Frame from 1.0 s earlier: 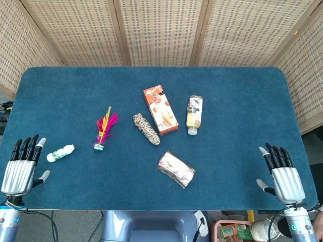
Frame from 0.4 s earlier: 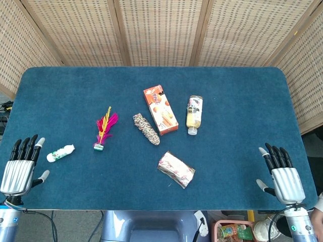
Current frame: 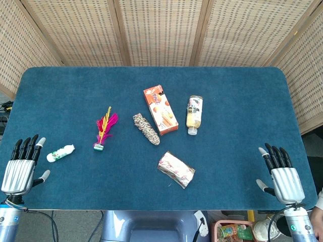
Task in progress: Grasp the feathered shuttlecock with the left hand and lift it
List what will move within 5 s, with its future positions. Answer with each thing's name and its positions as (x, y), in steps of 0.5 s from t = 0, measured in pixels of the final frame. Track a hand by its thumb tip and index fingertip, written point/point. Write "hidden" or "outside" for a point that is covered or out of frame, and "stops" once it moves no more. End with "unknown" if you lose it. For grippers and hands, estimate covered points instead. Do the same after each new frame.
left robot hand: (49, 171)/(44, 139) (57, 167)/(52, 144) (64, 138)/(57, 120) (81, 125)/(75, 112) (98, 122)/(93, 111) (103, 125)/(99, 113) (108, 125)/(103, 114) (112, 125)/(107, 115) (114, 124)/(109, 115) (113, 123)/(108, 115) (111, 123)/(106, 114)

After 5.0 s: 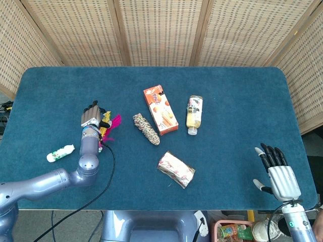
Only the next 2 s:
feathered shuttlecock: (105, 131) (102, 133) (99, 136) (93, 144) (91, 146)
left robot hand: (111, 123)/(106, 114) (107, 123)/(104, 115) (102, 130)/(100, 126) (95, 136)/(93, 134) (92, 138)/(90, 136)

